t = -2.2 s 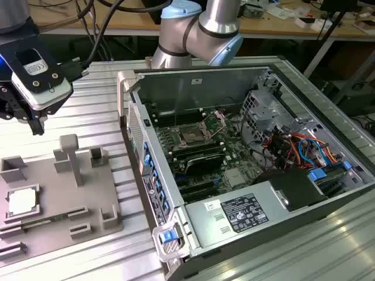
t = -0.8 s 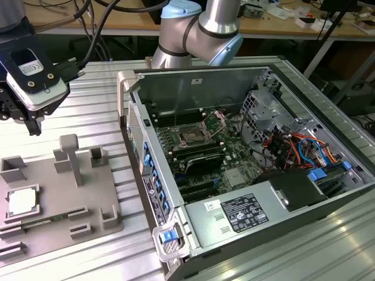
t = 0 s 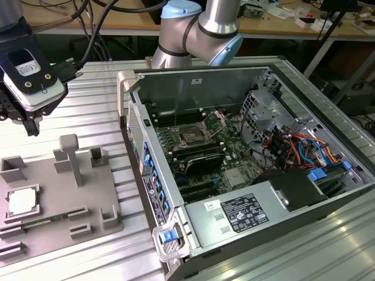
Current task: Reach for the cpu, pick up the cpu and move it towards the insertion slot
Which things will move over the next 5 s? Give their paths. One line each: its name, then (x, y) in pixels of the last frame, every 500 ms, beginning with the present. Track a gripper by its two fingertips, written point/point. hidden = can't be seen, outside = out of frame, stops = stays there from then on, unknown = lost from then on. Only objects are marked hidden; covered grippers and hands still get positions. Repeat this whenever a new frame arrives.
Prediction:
gripper: (35, 133)/(35, 133) (34, 134)/(34, 134) (32, 134)/(32, 134) (31, 134)/(30, 134) (29, 134)/(29, 134) (26, 135)/(26, 135) (22, 136)/(22, 136) (20, 137)/(20, 137) (20, 137)/(20, 137) (19, 137)/(19, 137) (16, 138)/(15, 138)

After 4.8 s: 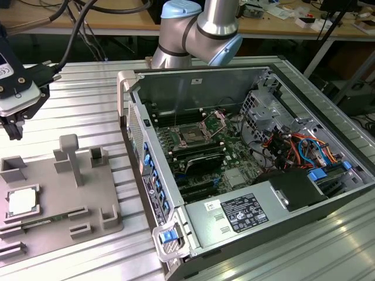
gripper: (18, 137)/(17, 138) (18, 139)/(6, 140) (18, 140)/outside (22, 144)/outside (23, 148)/outside (24, 149)/outside (24, 149)/outside (24, 150)/outside (24, 154)/outside (24, 158)/outside (25, 161)/outside

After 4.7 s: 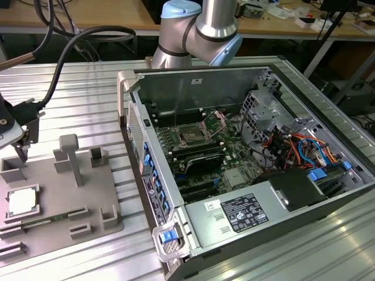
gripper: (24, 159)/outside (25, 162)/outside (26, 165)/outside (26, 167)/outside (26, 167)/outside (26, 167)/outside (27, 169)/outside (28, 171)/outside stops

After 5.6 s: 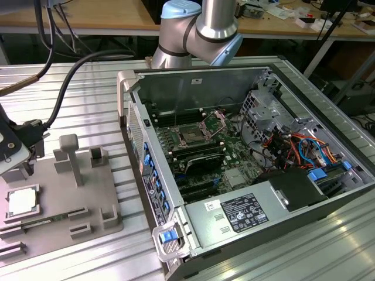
gripper: (30, 172)/outside (30, 172)/outside (31, 173)/outside (32, 174)/outside (32, 176)/outside (32, 176)/outside (32, 176)/outside (32, 176)/outside (33, 178)/outside (36, 181)/outside (37, 184)/outside

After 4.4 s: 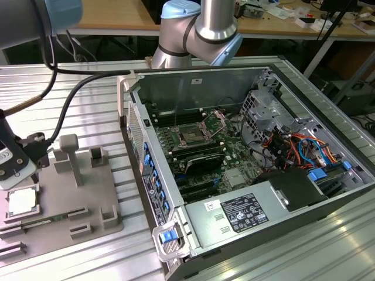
gripper: (35, 180)/outside (36, 183)/outside (37, 184)/outside (37, 184)/outside (37, 184)/outside (38, 184)/outside (41, 190)/(1, 200) (43, 191)/(3, 201) (43, 192)/(4, 201) (43, 194)/(4, 204) (43, 196)/(5, 205)

